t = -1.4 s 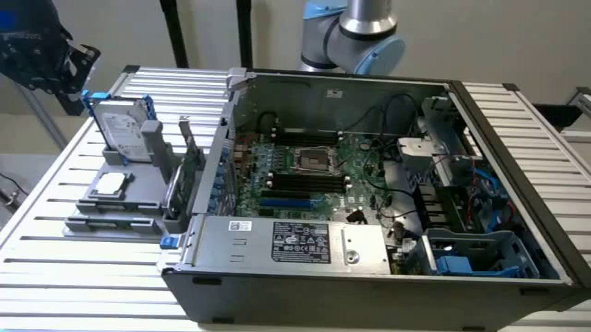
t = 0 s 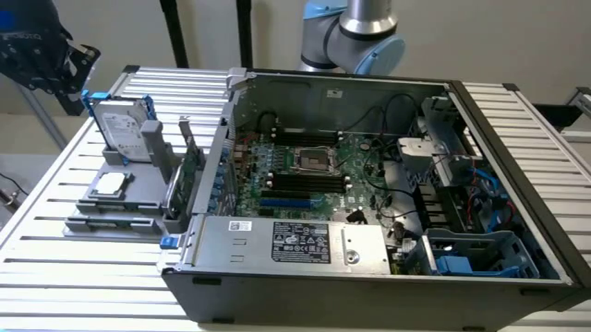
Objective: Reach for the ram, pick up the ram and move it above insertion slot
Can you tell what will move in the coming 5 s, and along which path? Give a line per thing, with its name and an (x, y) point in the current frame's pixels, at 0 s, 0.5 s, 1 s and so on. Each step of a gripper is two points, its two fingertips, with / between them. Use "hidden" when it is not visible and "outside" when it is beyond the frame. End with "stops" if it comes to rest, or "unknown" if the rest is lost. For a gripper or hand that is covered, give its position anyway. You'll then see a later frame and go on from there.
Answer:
black two-finger gripper: (75, 114)/(78, 113) (75, 123)/(78, 121) (76, 131)/(78, 129) (76, 140)/(79, 138) (77, 149)/(79, 148) stops

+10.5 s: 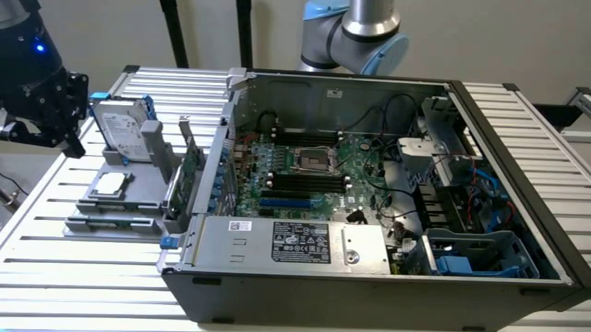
black two-finger gripper: (78, 157)/(80, 155) (78, 157)/(80, 155) (75, 160)/(81, 153) (71, 163)/(83, 149) (74, 168)/(86, 153) (77, 172)/(89, 158) (79, 177)/(91, 162) (82, 181)/(94, 166) (85, 185)/(96, 171) (88, 190)/(98, 175) (91, 194)/(101, 179)

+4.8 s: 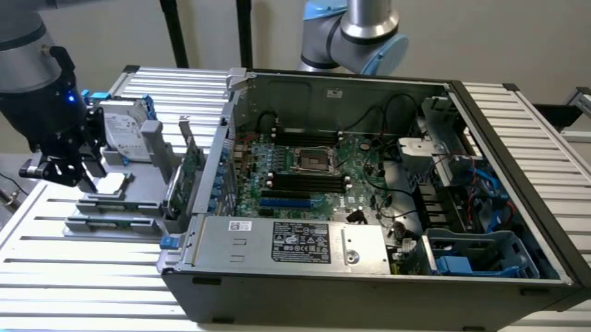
black two-finger gripper: (90, 193)/(100, 177) (92, 197)/(102, 181) (95, 201)/(104, 185) (98, 205)/(106, 190) (100, 209)/(108, 194) (102, 214)/(110, 198) (103, 217)/(112, 201) (105, 220)/(114, 204) (107, 223)/(115, 207) (109, 225)/(116, 209) (111, 227)/(117, 212)

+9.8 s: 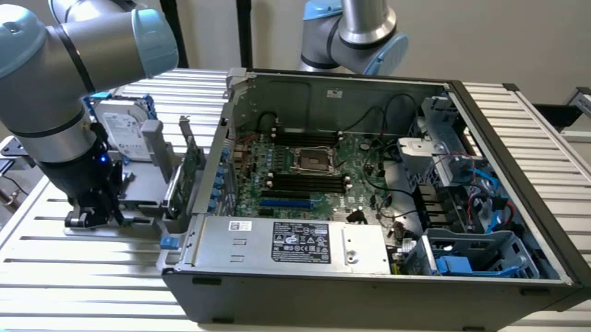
green RAM stick: (111, 223) (111, 222) (110, 222) (110, 221) (109, 219) (107, 216) (103, 210) (100, 203) (100, 193) (99, 183) (99, 174)
black two-finger gripper: (118, 224)/(119, 221) (118, 224)/(119, 221) (118, 223)/(119, 220) (117, 223)/(118, 220) (116, 221)/(117, 218) (115, 218)/(115, 215) (110, 212)/(111, 209) (108, 206)/(109, 202) (108, 196)/(109, 192) (108, 186)/(108, 183) (107, 177)/(108, 173)

